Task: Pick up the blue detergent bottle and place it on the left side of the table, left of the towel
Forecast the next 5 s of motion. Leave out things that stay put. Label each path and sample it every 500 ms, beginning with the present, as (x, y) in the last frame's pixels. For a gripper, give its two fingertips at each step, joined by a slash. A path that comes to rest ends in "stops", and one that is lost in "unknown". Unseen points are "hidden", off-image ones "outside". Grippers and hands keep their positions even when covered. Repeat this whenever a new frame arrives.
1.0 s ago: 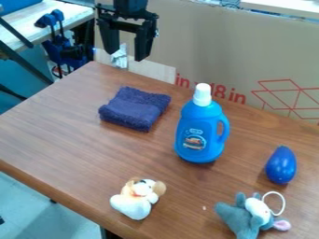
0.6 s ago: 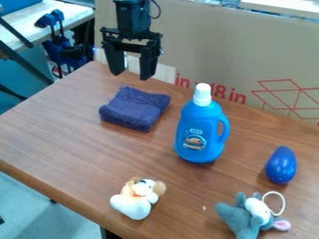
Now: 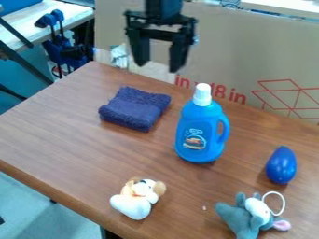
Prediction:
blue detergent bottle: (201, 127) (201, 127) (201, 127) (201, 127) (202, 127) (199, 122) (184, 101) (129, 89) (60, 71) (21, 81) (4, 106)
black robot gripper: (142, 65)/(173, 72) (186, 70)/(220, 82) (182, 78)/(217, 93) (181, 86)/(214, 99) (188, 93)/(214, 103) (191, 94)/(210, 101) (170, 72)/(189, 77) (109, 60)/(129, 63) (39, 41)/(56, 44) (7, 54)/(19, 56) (0, 81)/(2, 84)

